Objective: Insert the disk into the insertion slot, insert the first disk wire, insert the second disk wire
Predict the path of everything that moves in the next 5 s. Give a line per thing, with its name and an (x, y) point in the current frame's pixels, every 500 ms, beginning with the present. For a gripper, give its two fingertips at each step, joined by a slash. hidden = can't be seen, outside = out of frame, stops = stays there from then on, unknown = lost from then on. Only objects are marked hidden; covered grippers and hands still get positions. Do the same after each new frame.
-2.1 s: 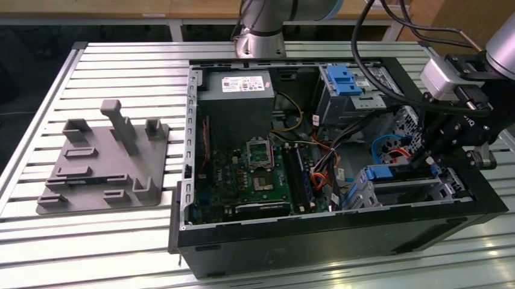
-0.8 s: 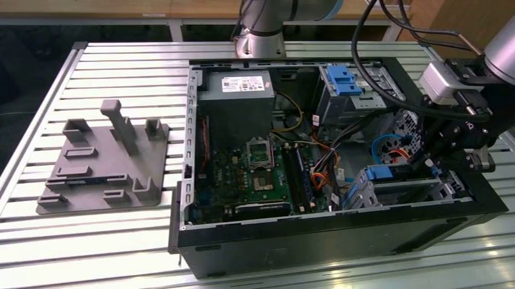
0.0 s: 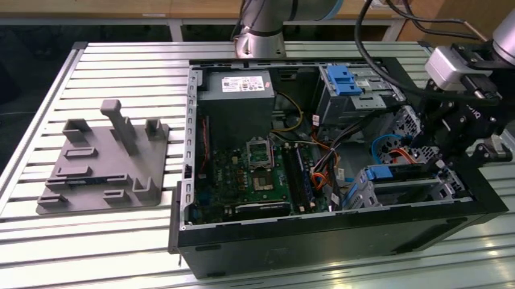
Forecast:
gripper: (416, 152)/(426, 170) (417, 140)/(432, 167) (417, 139)/(433, 166) (418, 138)/(434, 165) (418, 138)/(434, 165) (418, 138)/(434, 165) (423, 131)/(440, 158) (424, 126)/(442, 152) (425, 132)/(439, 149) (422, 132)/(431, 143) (416, 131)/(425, 142)

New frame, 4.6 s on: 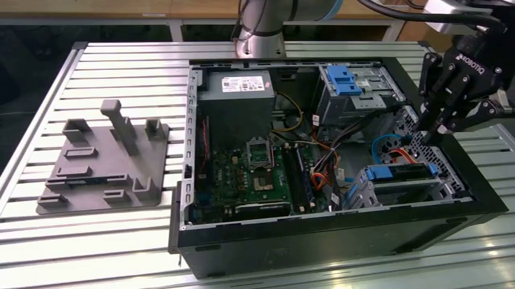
gripper: (421, 131)/(430, 142) (415, 131)/(424, 142) (408, 132)/(416, 143) (406, 133)/(415, 144) (405, 134)/(414, 145) (405, 136)/(414, 147) (406, 138)/(415, 149) (405, 138)/(414, 149) (404, 139)/(412, 147) (406, 140)/(409, 144) (405, 141)/(408, 144)

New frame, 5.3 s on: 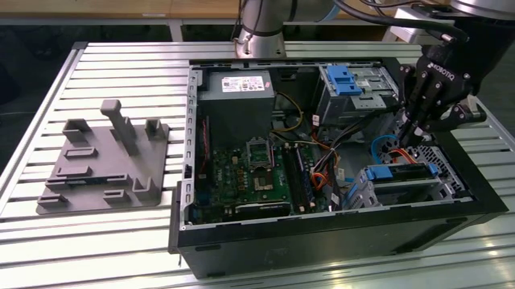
gripper: (405, 141)/(408, 144) (405, 142)/(407, 144) (405, 141)/(408, 144) (404, 139)/(406, 142) (402, 135)/(404, 138) (404, 139)/(406, 142) (405, 143)/(407, 146) (406, 146)/(408, 150) (407, 151)/(409, 154) (408, 155)/(410, 159) (406, 156)/(408, 160)

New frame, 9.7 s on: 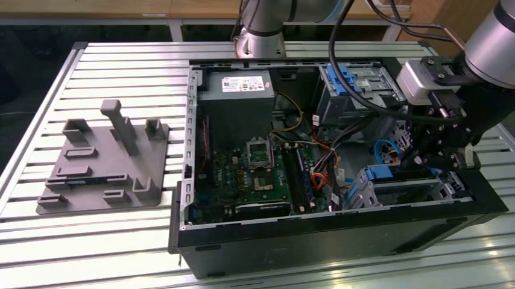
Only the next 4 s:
gripper: (407, 162)/(408, 166) (407, 163)/(409, 167) (406, 164)/(408, 168) (406, 165)/(408, 169) (406, 166)/(407, 170) (405, 163)/(409, 172) (408, 154)/(416, 169) (415, 143)/(423, 159) (425, 136)/(428, 141)

